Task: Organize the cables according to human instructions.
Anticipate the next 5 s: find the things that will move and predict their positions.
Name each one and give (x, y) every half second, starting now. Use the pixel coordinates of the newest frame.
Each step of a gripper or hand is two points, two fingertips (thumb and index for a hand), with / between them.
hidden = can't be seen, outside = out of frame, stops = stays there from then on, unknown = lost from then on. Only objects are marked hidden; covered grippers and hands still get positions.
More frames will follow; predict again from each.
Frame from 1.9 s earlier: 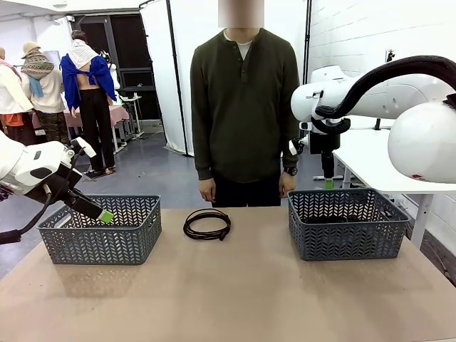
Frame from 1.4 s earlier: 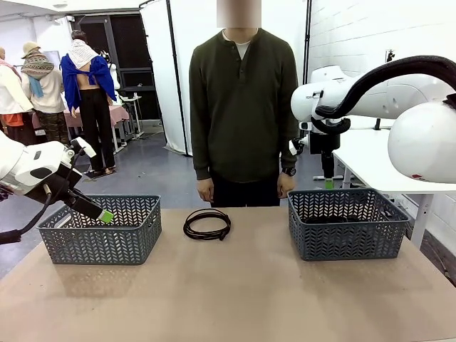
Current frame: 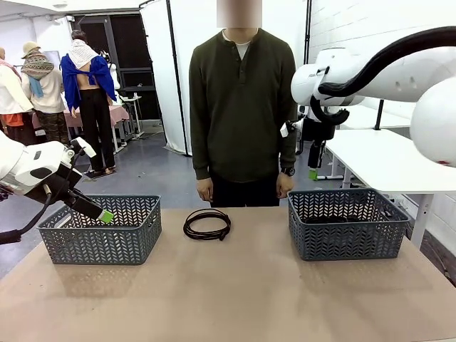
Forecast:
hand on the left: (212, 199)/(209, 202) (214, 199)/(211, 202) (215, 199)/(212, 202) (215, 199)/(212, 202) (218, 199)/(215, 202) (222, 198)/(220, 201) (226, 195)/(223, 198) (225, 194)/(222, 197) (221, 197)/(218, 200) (214, 199)/(211, 201) (212, 198)/(209, 201)
hand on the right: (277, 194)/(279, 198) (278, 195)/(280, 198) (279, 195)/(282, 198) (280, 195)/(283, 198) (298, 187)/(303, 191) (314, 184)/(325, 187) (318, 188)/(336, 190) stops
robot's right gripper: (317, 169)/(312, 179) (315, 178)/(305, 190) (301, 188)/(292, 203) (287, 190)/(283, 206) (285, 193)/(282, 207) (285, 192)/(282, 207) (285, 192)/(282, 207) (285, 192)/(282, 207) (285, 193)/(281, 208) (270, 191)/(259, 202) (257, 189)/(238, 197)

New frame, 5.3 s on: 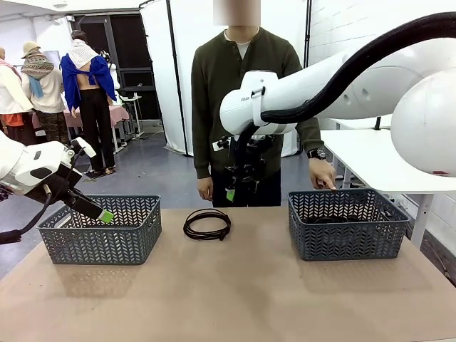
robot's right gripper: (252, 192)/(231, 199) (251, 191)/(229, 198) (251, 190)/(229, 198) (249, 193)/(223, 197) (241, 200)/(215, 203) (242, 208)/(216, 210) (243, 214)/(217, 214) (243, 214)/(217, 214) (243, 218)/(218, 217) (245, 222)/(220, 221) (246, 226)/(222, 225)

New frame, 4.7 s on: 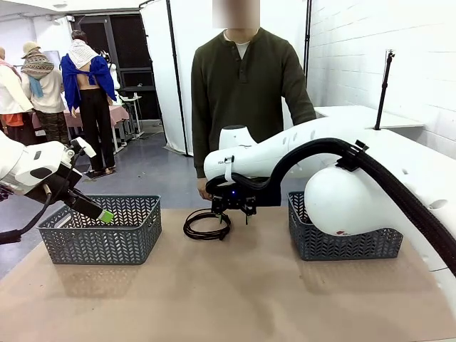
coiled black cable: (207, 224) (207, 224) (208, 225) (209, 225) (211, 222) (215, 216) (223, 203) (244, 196) (259, 196) (267, 196) (290, 191)
hand on the right: (317, 188)/(336, 190) (317, 188)/(336, 190) (317, 188)/(336, 190) (317, 188)/(336, 190) (317, 188)/(336, 190) (317, 188)/(336, 190) (318, 188)/(334, 190) (304, 186)/(314, 190) (288, 191)/(293, 195) (282, 194)/(285, 198) (282, 194)/(285, 198)
robot's right gripper: (245, 224)/(221, 222) (246, 227)/(222, 226) (247, 230)/(223, 229) (241, 229)/(226, 229) (235, 229)/(231, 229) (237, 222)/(233, 222) (243, 197)/(240, 197) (261, 183)/(259, 184) (269, 184)/(268, 185) (270, 183)/(269, 184) (288, 180)/(288, 181)

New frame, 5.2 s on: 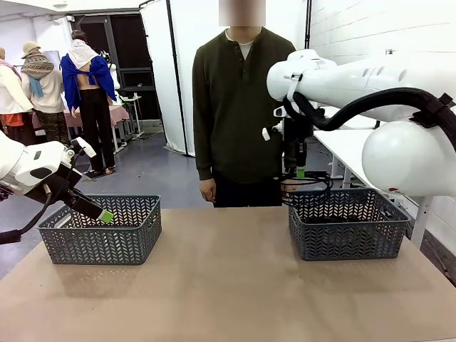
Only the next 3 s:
coiled black cable: (304, 188) (327, 192) (338, 197) (338, 202) (336, 208) (334, 216) (332, 222)
robot's right gripper: (298, 178)/(298, 179) (321, 178)/(321, 179) (334, 185)/(334, 186) (331, 192)/(332, 193) (330, 194)/(331, 195) (330, 190)/(333, 195) (330, 182)/(335, 189)

